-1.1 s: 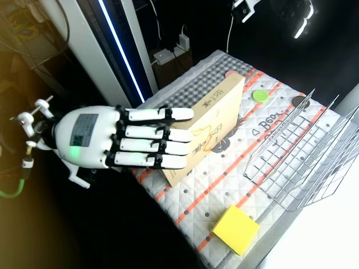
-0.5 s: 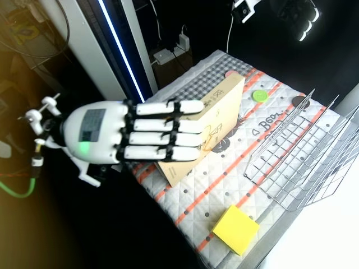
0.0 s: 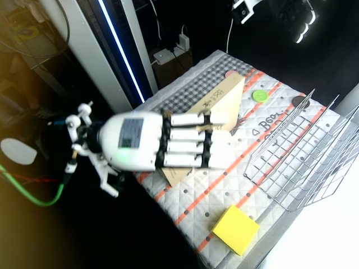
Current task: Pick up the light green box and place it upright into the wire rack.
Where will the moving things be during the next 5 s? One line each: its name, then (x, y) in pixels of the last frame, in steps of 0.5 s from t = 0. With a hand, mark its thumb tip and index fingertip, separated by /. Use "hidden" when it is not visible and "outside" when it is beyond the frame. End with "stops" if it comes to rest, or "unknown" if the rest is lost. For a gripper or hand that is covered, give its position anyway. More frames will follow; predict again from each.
pale cream box with printed characters: (202, 128) (208, 125) (203, 121) (198, 117) (216, 108) (233, 99) (266, 88) (279, 88) (296, 92) (291, 73) (294, 70)
metal wire rack: (307, 153) (307, 153) (307, 153) (307, 153) (307, 153) (307, 153) (307, 153) (307, 153) (312, 157) stops
left white five-fingered robot hand: (171, 123)/(227, 118) (175, 127)/(232, 131) (173, 126)/(218, 131) (172, 124)/(203, 132) (191, 113)/(224, 120) (211, 101)/(246, 109) (246, 94)/(281, 104) (259, 94)/(298, 104) (276, 99)/(317, 111) (274, 75)/(316, 85) (280, 67)/(326, 79)
right white five-fingered robot hand: (283, 20)/(297, 43) (283, 20)/(298, 44) (283, 21)/(298, 45) (283, 21)/(297, 45) (279, 20)/(290, 45) (274, 19)/(282, 44) (275, 18)/(284, 44) (277, 19)/(284, 45) (277, 21)/(285, 47) stops

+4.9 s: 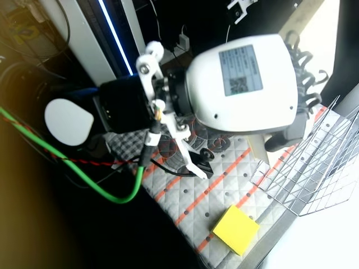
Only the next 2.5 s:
pale cream box with printed characters: (293, 68) (303, 92) (296, 100) (297, 106) (297, 130) (296, 129)
left white five-fingered robot hand: (279, 65)/(325, 77) (291, 86)/(334, 100) (283, 99)/(322, 112) (285, 101)/(326, 111) (271, 99)/(354, 91) (233, 84)/(309, 69)
right white five-fingered robot hand: (275, 22)/(283, 48) (274, 23)/(283, 49) (276, 17)/(287, 42) (276, 17)/(287, 41) (277, 15)/(290, 38) (285, 8)/(307, 22)

